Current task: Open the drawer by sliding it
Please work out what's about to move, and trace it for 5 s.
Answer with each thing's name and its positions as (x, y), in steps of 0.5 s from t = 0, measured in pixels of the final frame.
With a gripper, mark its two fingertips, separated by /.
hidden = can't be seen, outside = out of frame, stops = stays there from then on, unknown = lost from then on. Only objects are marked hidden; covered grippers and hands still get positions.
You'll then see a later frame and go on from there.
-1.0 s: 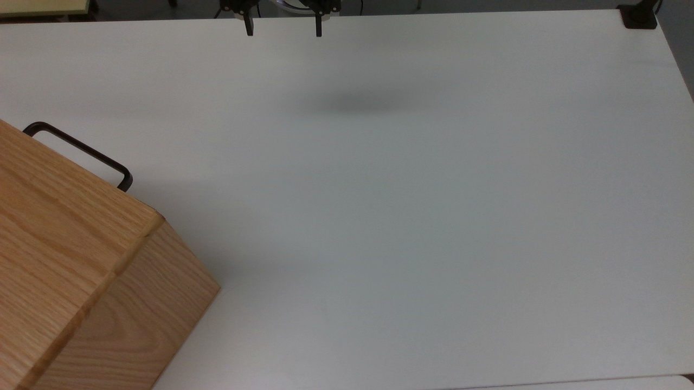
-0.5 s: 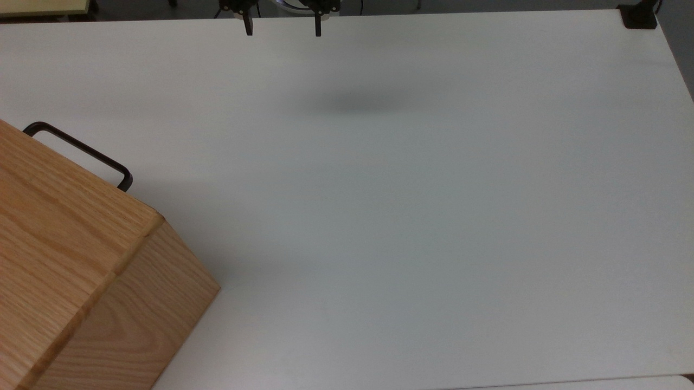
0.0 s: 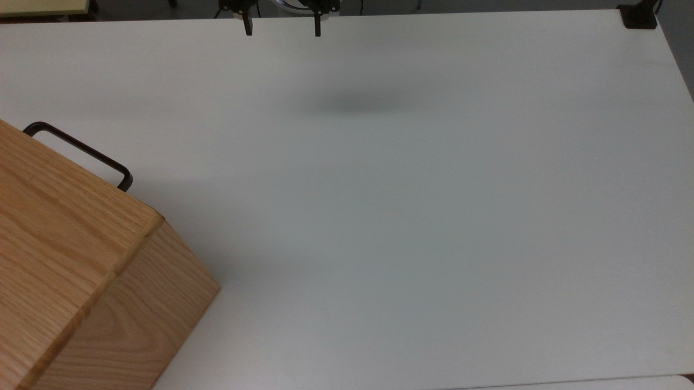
wooden drawer with black handle: (26, 249) (26, 249) (26, 249) (26, 249) (26, 249) (26, 249) (26, 249) (26, 249) (62, 207) (104, 162) (138, 133)
gripper: (253, 35)/(315, 36) (240, 34)/(302, 37) (184, 45)/(227, 74) (135, 79)/(139, 100) (81, 93)/(73, 104) (68, 115)/(55, 124) (71, 130)/(58, 140) (69, 142)/(60, 149) (106, 106)/(99, 113) (154, 61)/(150, 68) (193, 29)/(191, 37)

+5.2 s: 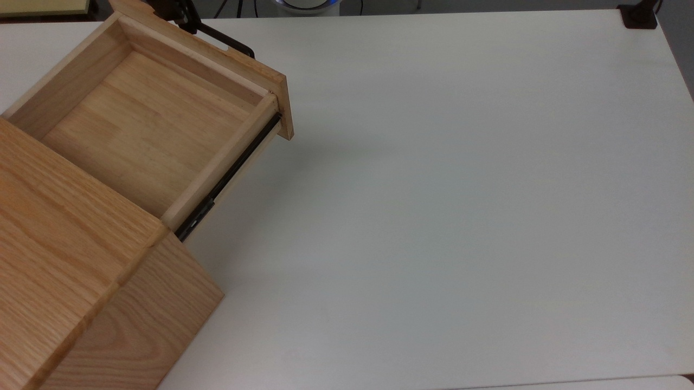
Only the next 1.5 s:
gripper: (196, 27)/(194, 35) (208, 7)/(207, 24) outside/(243, 1) (252, 9)/(304, 28)

